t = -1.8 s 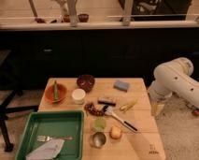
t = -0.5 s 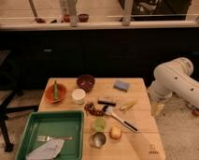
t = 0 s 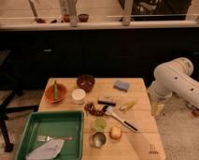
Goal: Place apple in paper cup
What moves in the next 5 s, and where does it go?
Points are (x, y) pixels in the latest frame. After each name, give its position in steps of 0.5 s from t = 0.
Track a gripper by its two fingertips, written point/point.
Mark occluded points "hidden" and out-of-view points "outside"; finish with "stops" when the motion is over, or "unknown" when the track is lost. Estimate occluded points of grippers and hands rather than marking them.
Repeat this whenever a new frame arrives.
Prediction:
robot's right gripper: (153, 115)/(147, 93) (153, 118)/(147, 95) (151, 127)/(147, 103) (147, 133)/(144, 108) (140, 138)/(137, 113) (137, 140)/(132, 116) (136, 140)/(132, 116) (136, 141)/(132, 117) (131, 143)/(129, 120) (125, 143)/(121, 119) (122, 143)/(119, 120)

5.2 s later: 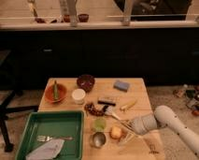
yellow-red apple: (116, 133) (116, 133) (116, 133) (117, 133) (119, 129) (118, 125) (113, 120) (109, 119) (110, 119) (103, 115) (97, 109)
robot's right gripper: (121, 144)/(118, 121) (118, 144)/(114, 122) (115, 141)/(112, 126) (115, 135)/(114, 131) (117, 132)/(116, 127) (117, 127)/(116, 122) (112, 123)/(111, 118) (108, 122)/(107, 116) (108, 122)/(107, 117) (102, 119)/(101, 114) (95, 111)/(94, 107)

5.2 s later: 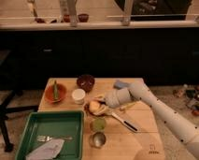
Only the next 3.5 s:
yellow-red apple: (95, 106) (89, 101) (85, 97) (82, 94) (80, 91) (77, 90) stops
robot's right gripper: (92, 109)/(92, 104) (87, 104)/(86, 99) (82, 99)/(81, 95) (81, 97)/(80, 93) (78, 93)/(77, 89) (76, 92)/(75, 88) (75, 93)/(74, 87) (77, 98)/(74, 82)

